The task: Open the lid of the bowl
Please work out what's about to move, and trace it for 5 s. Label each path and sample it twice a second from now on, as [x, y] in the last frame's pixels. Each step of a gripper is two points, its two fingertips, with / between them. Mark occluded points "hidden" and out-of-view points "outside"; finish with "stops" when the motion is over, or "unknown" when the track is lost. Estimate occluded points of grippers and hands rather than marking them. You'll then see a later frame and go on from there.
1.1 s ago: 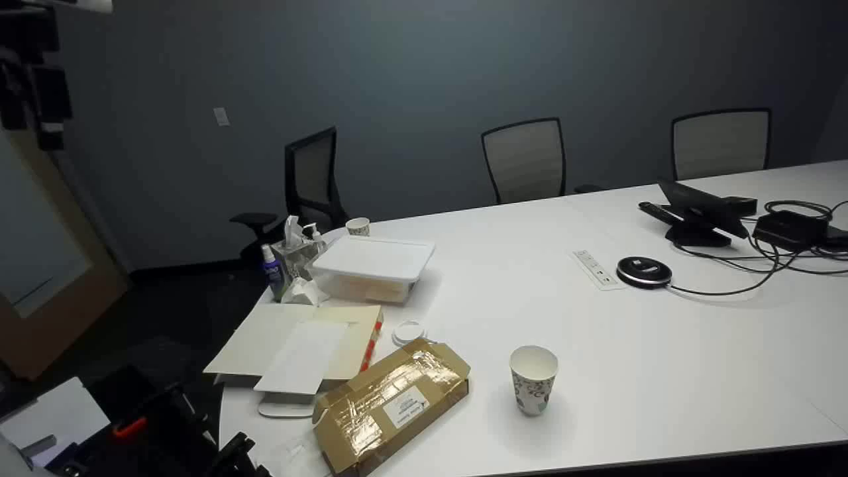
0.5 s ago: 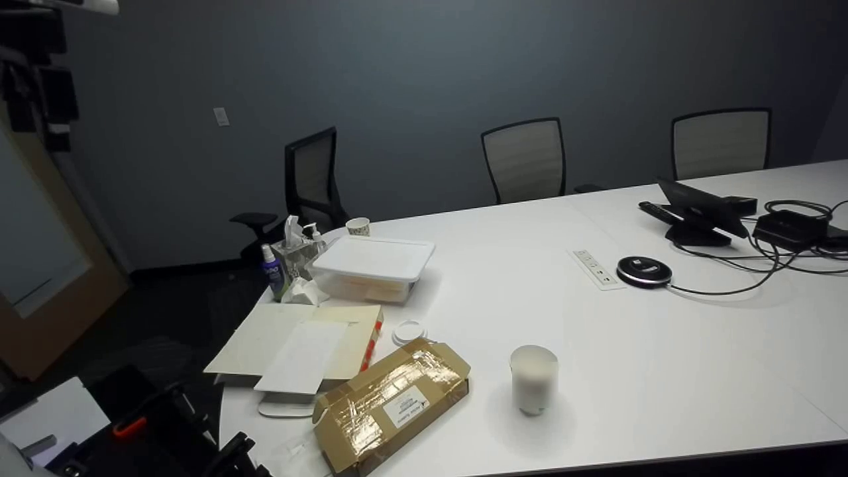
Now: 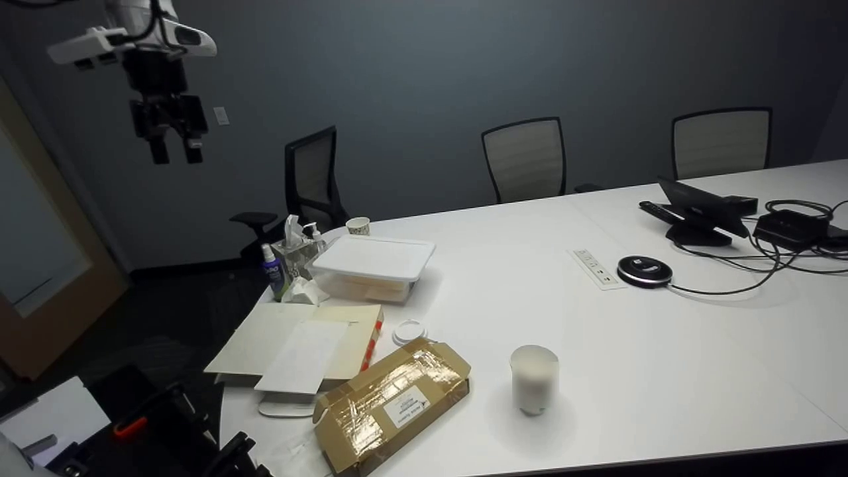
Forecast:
gripper: [197, 163]/[165, 163] [277, 177]/[252, 188] [302, 201]/[279, 213] [306, 200]/[284, 212] [329, 224]/[307, 233] [334, 233]/[310, 241] [328, 238]/[304, 248] [332, 244]/[309, 255] [338, 249]/[316, 260] [339, 251]/[317, 262] [340, 256]/[317, 267]

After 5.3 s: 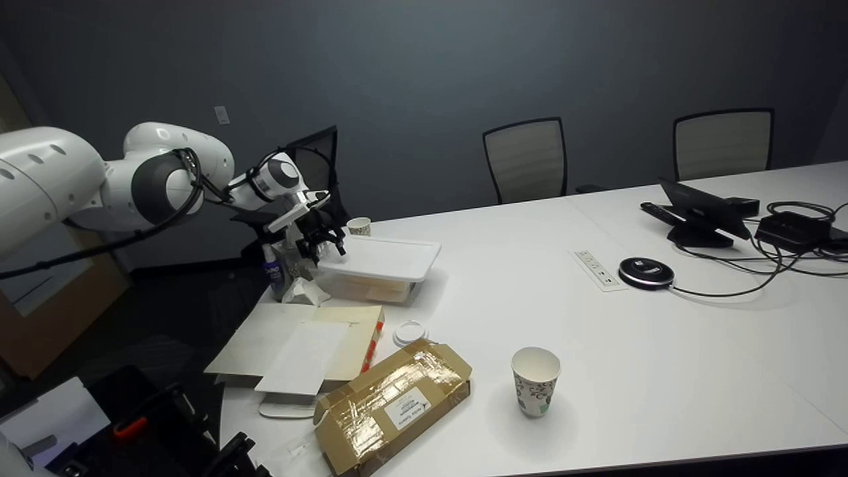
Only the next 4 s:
white plastic container lid: [382, 257] [389, 257] [397, 257] [404, 257] [410, 258] stops
gripper: [344, 254]/[322, 266] [352, 256]/[330, 268] [360, 262]/[338, 273] [373, 262]/[351, 274] [384, 257]/[362, 267] [381, 257]/[360, 266] [371, 251]/[349, 256] [361, 240]/[338, 243] [353, 214]/[329, 218]

